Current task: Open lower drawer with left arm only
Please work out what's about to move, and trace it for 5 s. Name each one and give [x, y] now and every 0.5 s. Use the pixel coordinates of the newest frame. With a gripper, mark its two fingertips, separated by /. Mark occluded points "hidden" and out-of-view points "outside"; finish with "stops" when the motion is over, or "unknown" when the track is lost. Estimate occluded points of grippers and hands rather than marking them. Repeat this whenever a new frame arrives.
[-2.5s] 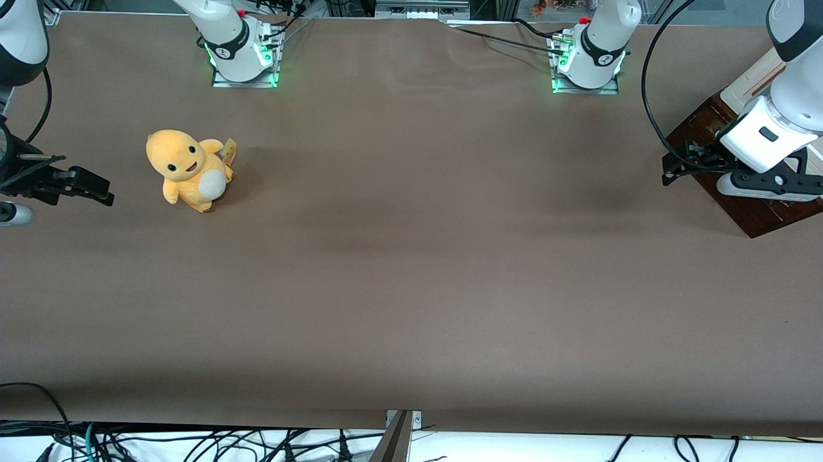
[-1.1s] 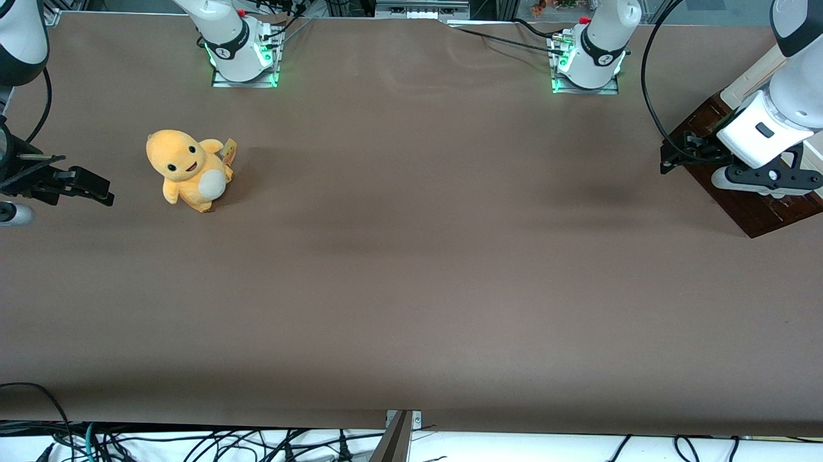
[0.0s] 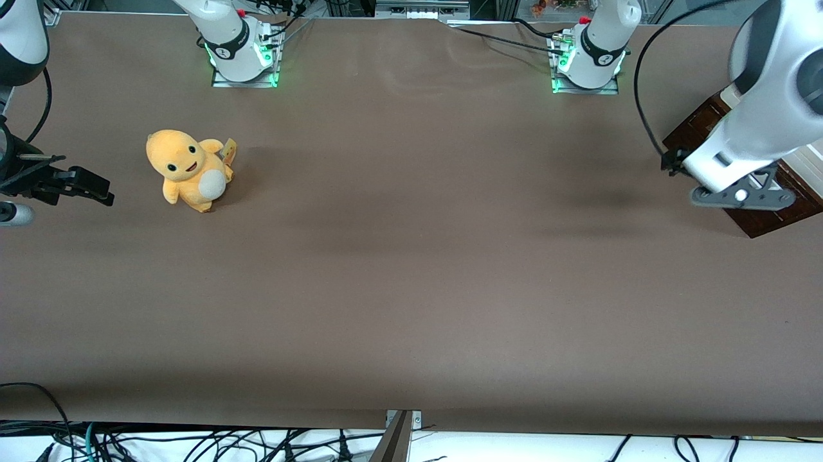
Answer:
lower wooden drawer with white handle: [775, 162] [775, 162] [775, 162] [775, 162] [775, 162] [775, 162] [775, 162] [774, 162] [767, 167] [758, 172] [754, 174]
gripper: [673, 171]/[727, 173] [677, 188]/[730, 183] [671, 183]/[712, 171] [705, 178]/[740, 164] [721, 173]/[754, 159] [734, 166]/[756, 155] [740, 162]/[747, 158] [740, 162]/[746, 159] [726, 170]/[732, 167] [716, 176]/[722, 173] [711, 180]/[717, 176]

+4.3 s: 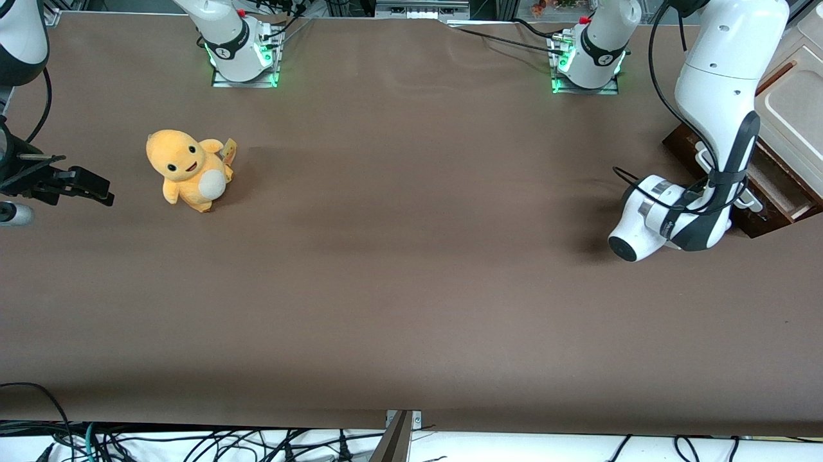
gripper: [720, 175]/[725, 171] [712, 179]/[718, 175] [709, 181]/[715, 177] [705, 183]/[711, 179] [705, 183]/[710, 179] [688, 186]/[712, 171] [673, 193]/[703, 177] [647, 203]/[682, 192] [613, 203]/[658, 198] [626, 201]/[676, 200] [653, 203]/[705, 210]

